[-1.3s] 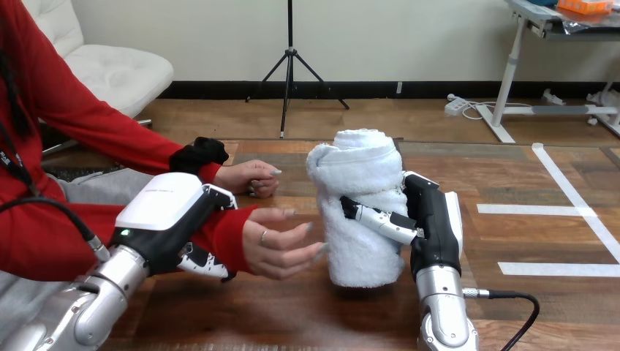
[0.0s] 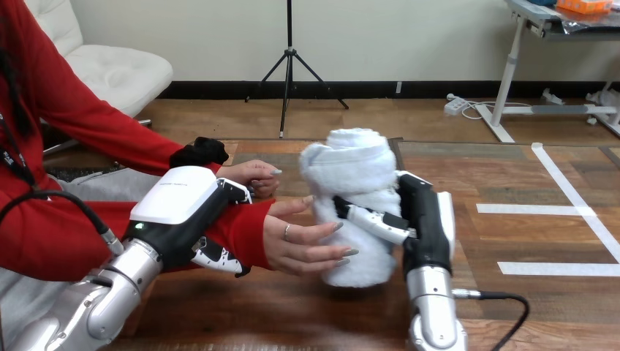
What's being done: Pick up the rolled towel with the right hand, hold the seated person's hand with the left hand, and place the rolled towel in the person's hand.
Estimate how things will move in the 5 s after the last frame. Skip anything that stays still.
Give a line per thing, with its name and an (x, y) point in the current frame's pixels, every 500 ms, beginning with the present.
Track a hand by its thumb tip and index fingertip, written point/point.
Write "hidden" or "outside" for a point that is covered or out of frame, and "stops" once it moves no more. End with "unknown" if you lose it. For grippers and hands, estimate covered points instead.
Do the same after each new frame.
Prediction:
white rolled towel: (354, 207) (341, 194) (329, 179) (336, 180) (338, 170) (338, 162) (341, 168) (344, 173) (347, 178) stops
left robot hand: (245, 271)/(251, 202) (247, 271)/(253, 200) (248, 271)/(254, 199) (252, 272)/(256, 197) (256, 272)/(260, 194) (260, 270)/(263, 192) (263, 269)/(267, 194) (265, 267)/(271, 196) stops
right robot hand: (336, 202)/(356, 176) (323, 192)/(344, 163) (311, 180)/(334, 147) (316, 182)/(343, 147) (318, 177)/(347, 139) (318, 172)/(348, 131) (322, 176)/(351, 137) (326, 181)/(354, 143) (328, 184)/(356, 148) (330, 186)/(359, 153) (332, 186)/(361, 154)
human hand (with ring) on the right: (313, 200)/(341, 225) (303, 192)/(342, 221) (290, 180)/(342, 216) (290, 173)/(344, 223) (290, 170)/(342, 220) (289, 170)/(339, 219) (297, 178)/(346, 222) (305, 187)/(354, 225) (309, 191)/(355, 225) stops

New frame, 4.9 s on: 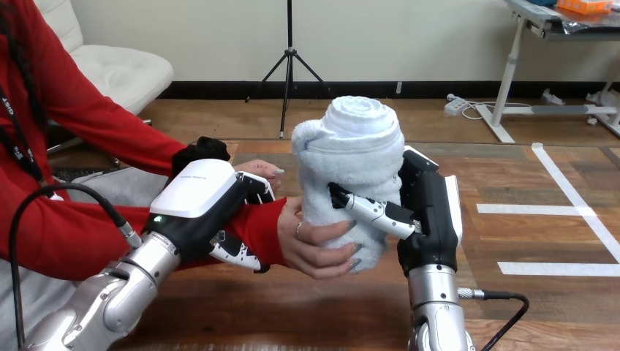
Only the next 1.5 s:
white rolled towel: (351, 183) (351, 175) (351, 162) (350, 153)
left robot hand: (265, 269)/(273, 199) (269, 269)/(276, 196) (279, 267)/(283, 186) (291, 260)/(293, 159)
right robot hand: (331, 187)/(360, 155) (334, 183)/(363, 151) (337, 177)/(370, 140) (344, 172)/(377, 130)
human hand (with ring) on the right: (311, 194)/(355, 224) (313, 188)/(356, 218) (310, 179)/(356, 209) (305, 175)/(357, 202)

